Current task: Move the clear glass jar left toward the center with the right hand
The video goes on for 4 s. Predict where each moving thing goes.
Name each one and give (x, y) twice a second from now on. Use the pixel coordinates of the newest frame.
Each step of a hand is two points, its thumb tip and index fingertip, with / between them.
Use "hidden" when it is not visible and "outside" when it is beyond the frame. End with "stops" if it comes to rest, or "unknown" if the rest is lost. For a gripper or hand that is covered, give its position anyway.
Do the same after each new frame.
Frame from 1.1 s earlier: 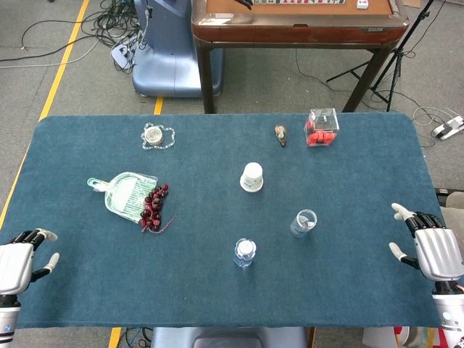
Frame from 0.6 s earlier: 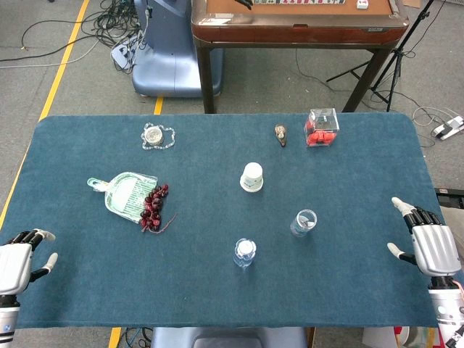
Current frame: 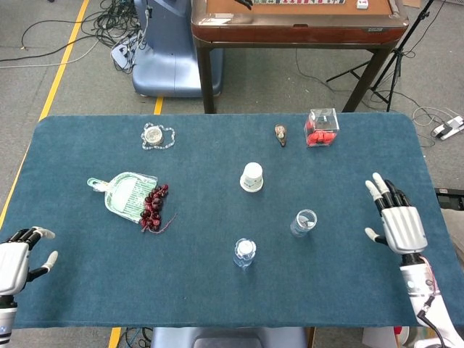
clear glass jar: (304, 223) (304, 223) (302, 222) (292, 221) (278, 218) (264, 215) (257, 213) stops
left robot hand: (56, 252)/(54, 236) (49, 253)/(47, 238) (48, 254)/(46, 239) (48, 254)/(45, 239) (47, 254)/(45, 239) (45, 254)/(42, 238) (43, 254)/(40, 237) (45, 253)/(42, 232) (51, 254)/(47, 224)
right robot hand: (366, 229)/(367, 182) (334, 224)/(325, 180) (314, 224)/(302, 183) (301, 222)/(287, 183) (287, 220)/(272, 181) (273, 216)/(258, 178) (269, 215)/(253, 177) (301, 220)/(286, 178) (362, 240)/(358, 191)

